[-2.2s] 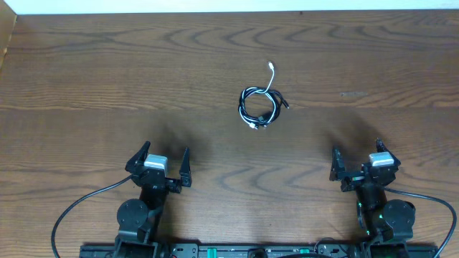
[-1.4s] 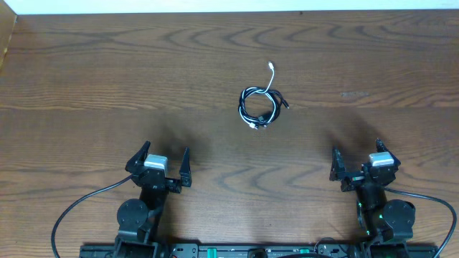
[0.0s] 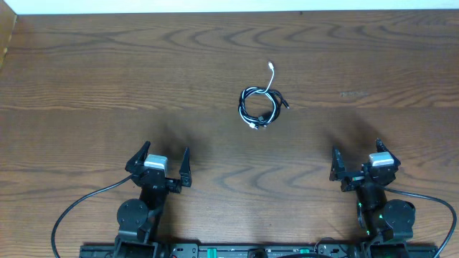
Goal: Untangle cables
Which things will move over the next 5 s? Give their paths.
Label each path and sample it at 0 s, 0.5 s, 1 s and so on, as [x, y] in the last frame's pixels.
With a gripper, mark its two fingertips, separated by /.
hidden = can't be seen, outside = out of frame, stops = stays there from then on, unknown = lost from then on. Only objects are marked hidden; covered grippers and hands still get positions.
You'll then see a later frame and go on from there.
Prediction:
robot's left gripper: [151, 143]/[188, 150] [151, 143]/[188, 150] [151, 143]/[188, 150] [151, 143]/[188, 150] [151, 143]/[188, 150] [154, 139]/[190, 148] [183, 114]/[216, 127] [215, 95]/[245, 107] [220, 93]/[247, 100] [220, 93]/[247, 100] [221, 92]/[248, 96]

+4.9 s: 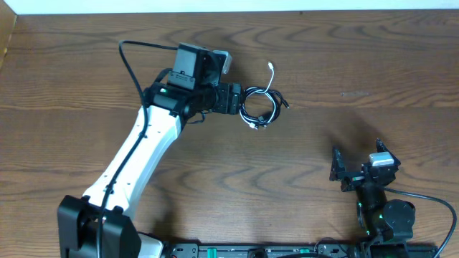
black cable: [262, 108] [262, 108] [262, 108] [261, 108] [260, 108] [264, 113] [283, 121] [291, 126] [292, 120] [294, 117] [298, 121]
white cable: [258, 102] [258, 102] [258, 102] [257, 103] [256, 104] [261, 110] [284, 120] [293, 124] [294, 118] [296, 114] [299, 119]
robot's left gripper: [219, 91]/[245, 96] [230, 91]/[253, 93] [231, 85]/[250, 86] [230, 97]/[244, 98] [236, 99]/[244, 100] [245, 100]/[247, 100] [270, 108]/[271, 108] [276, 111]/[277, 111] [278, 104]/[279, 104] [280, 101]/[281, 101] [266, 112]/[267, 111]
robot's right gripper: [334, 146]/[374, 141] [334, 146]/[374, 141] [334, 146]/[374, 141] [334, 146]/[374, 141] [334, 146]/[374, 141] [334, 146]/[374, 141] [316, 155]/[350, 140] [314, 129]/[340, 116] [303, 124]/[310, 124] [298, 119]/[308, 125] [319, 134]/[319, 134]

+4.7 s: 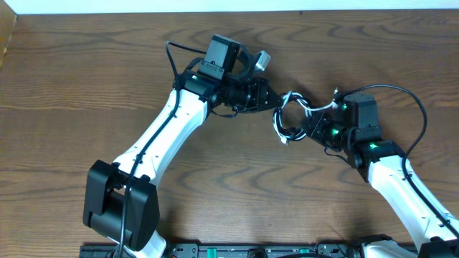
black cable: [295, 117] [300, 124] [303, 131] [302, 133] [312, 128] [308, 134] [303, 136] stops
white cable: [296, 115] [301, 122] [305, 128] [302, 130] [313, 125] [307, 131] [301, 134] [301, 135] stops
robot's left gripper: [281, 102]/[282, 102] [259, 112]/[262, 112] [275, 118]/[290, 119] [282, 123]/[291, 124] [299, 114]/[300, 114] [294, 98]/[294, 98] [284, 121]/[292, 120] [275, 117]/[284, 116] [281, 118]/[287, 118] [280, 130]/[285, 129] [285, 130]/[292, 131]
robot's right gripper: [304, 122]/[306, 124] [318, 136]/[318, 136] [316, 140]/[316, 140] [316, 140]/[316, 140] [322, 140]/[322, 140] [325, 150]/[325, 150] [317, 146]/[317, 146] stops

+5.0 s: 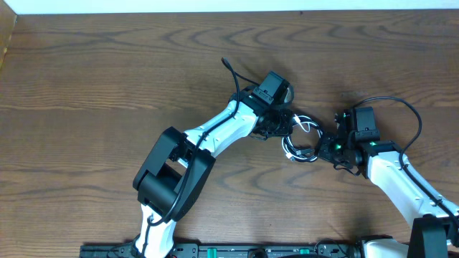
black cable: [303, 138] [301, 136] [298, 131] [291, 121] [287, 116] [287, 117] [287, 117] [284, 114] [278, 98] [279, 96] [285, 87]
white cable: [301, 138] [299, 134] [297, 129] [289, 118] [284, 113] [283, 115] [283, 116] [280, 115] [273, 102] [273, 101] [283, 94]
robot's left gripper: [285, 130]/[292, 131] [287, 134]/[289, 134] [284, 114]/[285, 114] [285, 112]/[286, 112] [288, 117]/[297, 121] [295, 117]/[306, 126] [294, 127]/[297, 130] [297, 115]/[298, 116] [280, 100]/[280, 101] [282, 97]/[283, 96] [287, 92]/[288, 92]
robot's right gripper: [318, 148]/[318, 148] [318, 150]/[318, 150] [323, 151]/[324, 151] [303, 146]/[308, 147] [329, 125]/[342, 132] [340, 135]/[352, 143] [339, 136]/[352, 144] [325, 122]/[336, 126] [306, 101]/[315, 101] [283, 92]/[292, 95] [282, 88]/[290, 91]

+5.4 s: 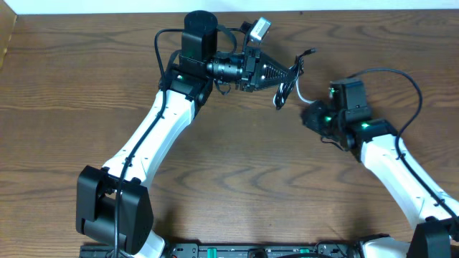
black cable: [290, 80] [293, 83] [295, 86] [297, 90] [288, 106] [278, 114] [267, 121] [279, 108] [281, 111] [277, 112] [272, 112]
white cable: [290, 88] [292, 93] [294, 98] [296, 102] [293, 115] [280, 120] [265, 131] [272, 116] [274, 117] [276, 119] [269, 120]
robot's left gripper: [293, 76]/[293, 76] [289, 74]/[289, 74] [295, 77]/[296, 76] [299, 78]/[300, 78] [273, 97]/[274, 97] [259, 106]/[260, 106] [260, 109]/[261, 109] [280, 104]/[281, 104] [282, 105]/[282, 105] [276, 105]/[276, 105] [273, 103]/[274, 103]
robot's right gripper: [303, 113]/[312, 118] [301, 107]/[315, 109] [293, 87]/[305, 85] [299, 88]/[299, 88] [306, 110]/[306, 110] [301, 96]/[301, 96] [312, 109]/[314, 110] [290, 103]/[303, 106] [292, 114]/[305, 117] [300, 107]/[310, 108] [286, 117]/[288, 117]

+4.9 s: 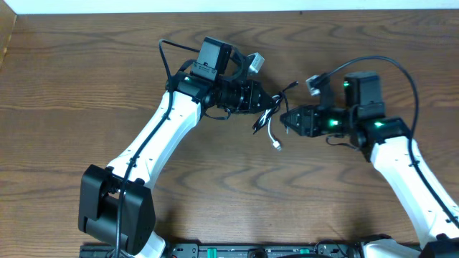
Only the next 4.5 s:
black cable: [273, 110] [271, 120] [275, 123] [279, 126] [283, 130] [285, 138] [286, 147] [288, 153] stops
white cable: [269, 118] [268, 131] [273, 129] [278, 126] [282, 126] [286, 135] [289, 144] [291, 151] stops
robot's left gripper: [273, 103]/[274, 103] [269, 116]/[270, 116] [285, 130]/[285, 130] [290, 122]/[291, 123] [295, 101]/[295, 101] [275, 129]/[278, 129] [251, 127]/[270, 135] [255, 139]/[269, 144] [264, 145]/[276, 150] [265, 143]/[270, 145]
robot's right gripper: [282, 118]/[289, 117] [306, 100]/[306, 100] [287, 99]/[287, 99] [306, 107]/[320, 114] [298, 121]/[312, 124] [311, 121]/[326, 126] [314, 122]/[332, 128] [316, 123]/[335, 129] stops

